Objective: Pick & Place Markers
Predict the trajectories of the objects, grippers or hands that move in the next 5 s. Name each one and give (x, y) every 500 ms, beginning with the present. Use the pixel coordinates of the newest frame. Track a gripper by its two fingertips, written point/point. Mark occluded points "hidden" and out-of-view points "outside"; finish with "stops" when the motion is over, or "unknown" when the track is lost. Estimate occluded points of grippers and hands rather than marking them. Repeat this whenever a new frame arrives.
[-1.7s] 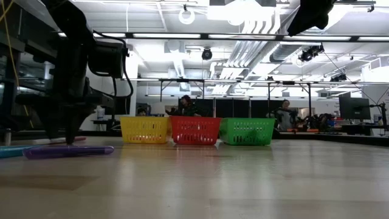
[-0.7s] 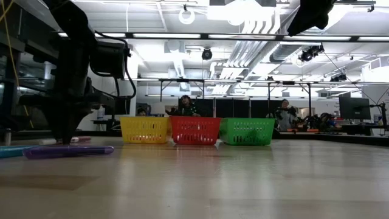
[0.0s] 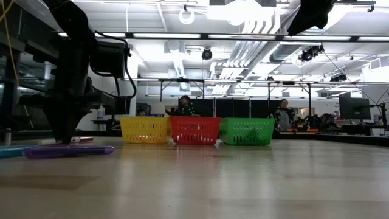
white marker with red cap: (66, 141) (66, 141) (67, 141) (77, 135) (105, 110) (137, 75) (173, 37) (198, 14) (204, 13) (205, 12) (206, 9)
robot's left gripper: (46, 153)/(48, 154) (47, 153)/(49, 153) (50, 151)/(52, 152) (68, 141)/(70, 141) (85, 124)/(86, 124) (124, 86)/(126, 86) (179, 38)/(180, 38) (198, 16)/(199, 15) (204, 18)/(204, 17) (206, 12)/(207, 11) (207, 10)/(208, 9)
robot's right gripper: (288, 33)/(289, 36) (288, 33)/(289, 36) (288, 33)/(289, 36) (288, 33)/(289, 35) (288, 32)/(289, 35) (270, 27)/(270, 30) (232, 7)/(231, 12) outside/(214, 6) outside/(200, 12) (201, 2)/(200, 9) (200, 2)/(200, 3)

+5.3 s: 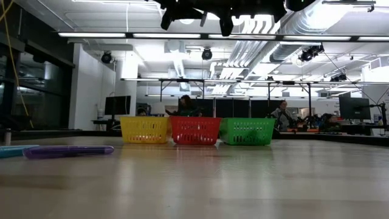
white marker with red cap: (206, 10) (211, 28) (204, 59) (204, 86) (207, 100) (199, 107) (199, 120) (196, 127) (194, 131) stops
robot's left gripper: (204, 17)/(207, 10) (177, 38)/(184, 31) (153, 36)/(161, 34) (143, 34)/(152, 32) (143, 27)/(150, 25) (148, 25)/(154, 22) (144, 29)/(150, 26) (144, 29)/(150, 26) (146, 30)/(152, 27) (146, 32)/(152, 30) (128, 44)/(135, 42)
robot's right gripper: (200, 1)/(200, 3) (203, 17)/(202, 18) (196, 55)/(197, 56) (196, 90)/(197, 91) (206, 99)/(207, 100) (190, 107)/(192, 108) (196, 112)/(200, 113) (197, 103)/(202, 105) (215, 64)/(218, 66) (228, 53)/(230, 54) (265, 44)/(265, 44)

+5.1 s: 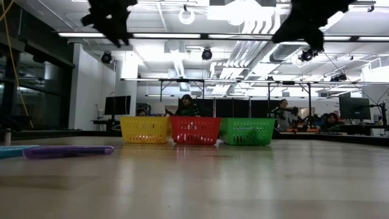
light blue marker: (11, 151) (11, 151) (11, 151) (11, 151) (11, 151) (11, 151) (11, 151) (12, 151) (12, 151) (20, 145) (49, 126)
robot's left gripper: (122, 48)/(129, 46) (80, 64)/(93, 59) (47, 94)/(67, 92) (9, 118)/(36, 118) (5, 135)/(32, 137) outside/(5, 169) outside outside/(12, 169) (8, 169)/(12, 169) (20, 153)/(23, 153) (59, 128)/(62, 128)
robot's right gripper: (271, 41)/(271, 42) (289, 26)/(288, 34) (294, 21)/(290, 33) (296, 19)/(292, 32) (298, 17)/(293, 31) (300, 15)/(295, 30) (297, 18)/(293, 31) (297, 18)/(293, 31) (299, 16)/(294, 30) (304, 17)/(298, 31) (306, 15)/(299, 30)

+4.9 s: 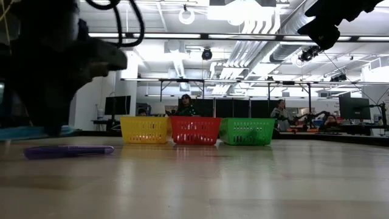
light blue marker: (35, 132) (137, 87) (168, 73) (155, 86) (146, 101) (147, 111) (150, 120) (149, 128) (147, 136) stops
robot's left gripper: (50, 133)/(53, 133) (144, 90)/(146, 89) (176, 75)/(178, 74) (156, 83)/(158, 82) (151, 98)/(152, 98) (148, 116)/(149, 115) (153, 119)/(155, 118) (148, 119)/(154, 118) (157, 110)/(163, 109) (170, 92)/(175, 90) (137, 87)/(142, 84)
robot's right gripper: (306, 16)/(299, 31) (309, 16)/(301, 31) (309, 16)/(301, 31) (302, 21)/(297, 35) (295, 28)/(293, 40) (292, 31)/(291, 42) (293, 32)/(292, 43) (293, 33)/(293, 44) (297, 34)/(296, 45) stops

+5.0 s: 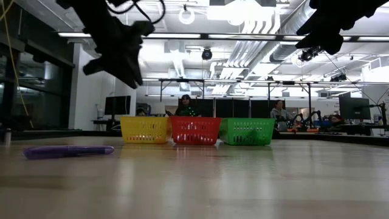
purple marker: (69, 151) (69, 151) (69, 151) (69, 151) (69, 151) (69, 151) (69, 151) (94, 126) (125, 93) (156, 61) (156, 68)
robot's left gripper: (139, 87)/(144, 84) (118, 93)/(123, 88) (97, 109)/(110, 95) (85, 125)/(96, 117) (74, 151)/(84, 150) (53, 176)/(56, 184) (53, 181)/(54, 183) (58, 170)/(58, 171) (110, 119)/(111, 119) (161, 63)/(162, 62) (170, 51)/(171, 50)
robot's right gripper: (297, 35)/(296, 46) (298, 35)/(296, 46) (301, 33)/(298, 44) (305, 34)/(301, 46) (310, 35)/(305, 48) (314, 37)/(309, 50) (317, 41)/(312, 53) (317, 40)/(312, 53) (317, 40)/(312, 53) (317, 40)/(312, 53) (314, 42)/(310, 54)

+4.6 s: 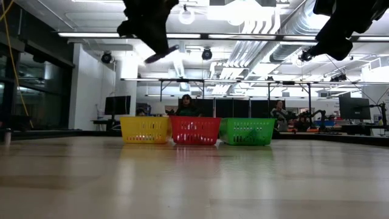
purple marker: (162, 54) (155, 71) (149, 88) (145, 104) (147, 119) (146, 130) (145, 137) stops
robot's left gripper: (165, 56)/(167, 56) (164, 58)/(165, 57) (147, 91)/(149, 90) (144, 106)/(146, 105) (153, 117)/(155, 116) (148, 119)/(153, 118) (149, 119)/(156, 117) (169, 99)/(174, 96) (163, 64)/(166, 57) (140, 62)/(143, 55) (121, 63)/(122, 55)
robot's right gripper: (317, 40)/(312, 53) (313, 43)/(309, 54) (309, 45)/(307, 56) (306, 46)/(305, 56) (306, 46)/(305, 56) (307, 46)/(305, 56) (308, 45)/(306, 55) (316, 47)/(313, 60) (303, 42)/(300, 55) (301, 47)/(298, 59) (304, 45)/(300, 59)

